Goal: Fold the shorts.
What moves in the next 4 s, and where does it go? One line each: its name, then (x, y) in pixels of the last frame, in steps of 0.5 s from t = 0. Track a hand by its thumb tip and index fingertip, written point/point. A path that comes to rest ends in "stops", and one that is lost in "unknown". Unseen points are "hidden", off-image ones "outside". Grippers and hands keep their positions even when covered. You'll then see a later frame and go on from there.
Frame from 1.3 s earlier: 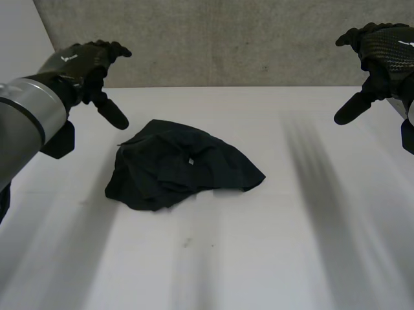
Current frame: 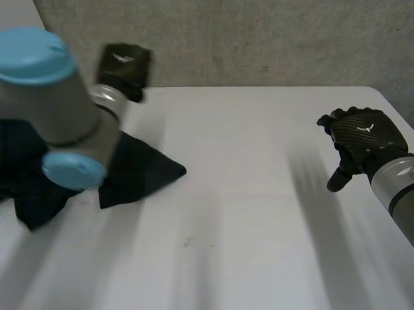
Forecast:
dark shorts: (74, 165) (74, 166) (74, 167) (93, 170) (138, 175) (183, 179) (208, 183) (205, 184) (208, 145)
left gloved robot hand: (138, 99)/(149, 65) (100, 116)/(110, 85) (62, 132)/(70, 105) (62, 149)/(72, 117) (120, 166)/(134, 117) (178, 182)/(196, 116) (176, 179)/(193, 118) (146, 167)/(157, 134) (126, 121)/(136, 99)
right gloved robot hand: (331, 187)/(318, 123) (329, 193)/(315, 129) (327, 198)/(312, 134) (324, 200)/(308, 137) (320, 197)/(302, 134) (316, 194)/(295, 132) (297, 200)/(270, 143) (277, 212)/(258, 175) (303, 144)/(294, 115)

